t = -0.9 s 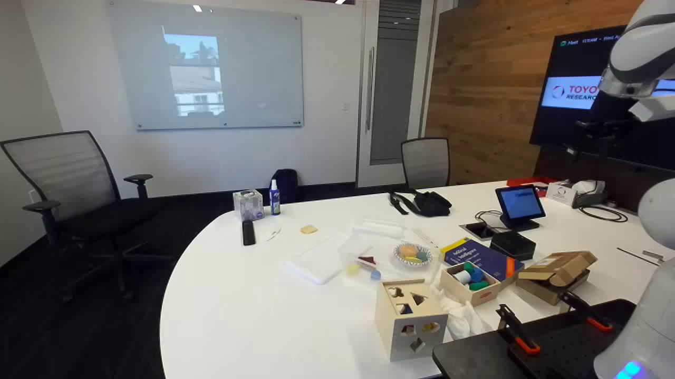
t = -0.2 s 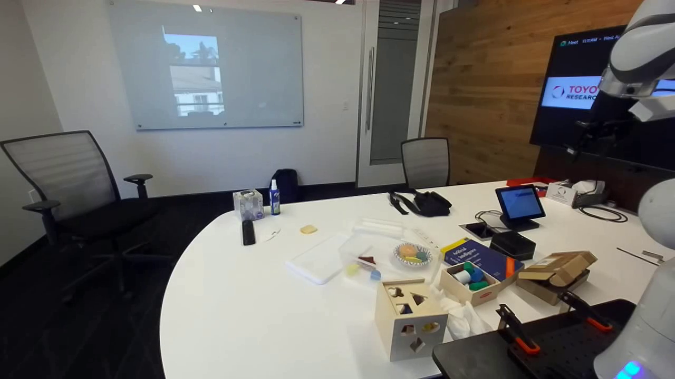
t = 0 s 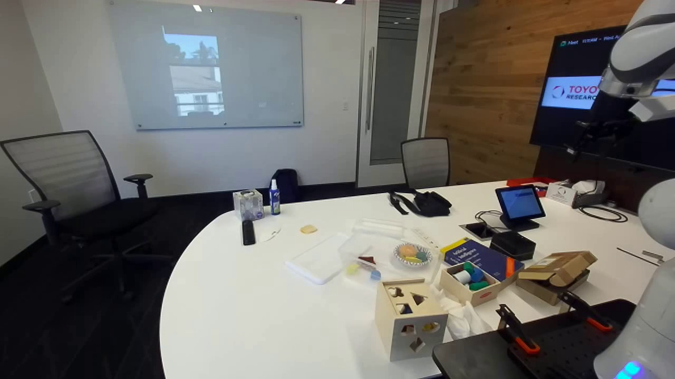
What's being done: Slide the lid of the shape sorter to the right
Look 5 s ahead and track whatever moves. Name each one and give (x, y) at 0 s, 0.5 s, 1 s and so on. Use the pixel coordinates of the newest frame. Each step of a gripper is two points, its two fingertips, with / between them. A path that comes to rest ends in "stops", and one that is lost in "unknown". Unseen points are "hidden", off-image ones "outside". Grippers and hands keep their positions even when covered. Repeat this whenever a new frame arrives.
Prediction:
gripper: (598, 155)/(570, 161) (588, 153)/(562, 160) (516, 167)/(502, 177) (466, 196)/(465, 209) (425, 227)/(427, 244) (423, 280)/(427, 303) (421, 299)/(424, 324) (415, 296)/(415, 317) (407, 292)/(404, 310) (400, 293)/(396, 310) (397, 293)/(392, 309)

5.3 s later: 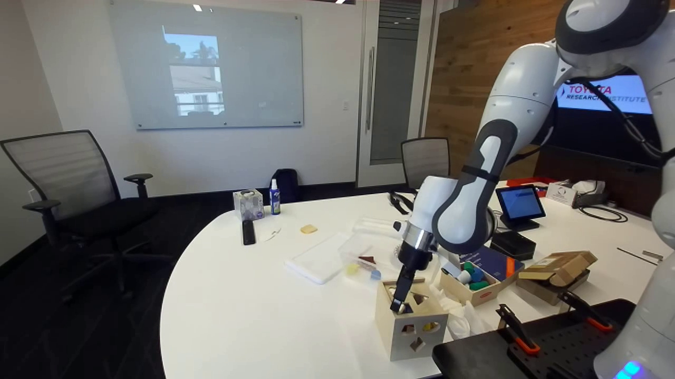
wooden lid with shape holes: (412, 299) (415, 297) (417, 295) (420, 294) (425, 294) (430, 294) (437, 294) (443, 294) stops
gripper: (398, 292)/(394, 309) (399, 292)/(394, 309) (401, 292)/(394, 309) (406, 290)/(396, 305) (412, 289)/(399, 299) (416, 287)/(401, 293) (421, 286)/(404, 291) (428, 288)/(412, 295) (434, 290)/(419, 299) (429, 285)/(413, 293) (427, 265)/(413, 277)

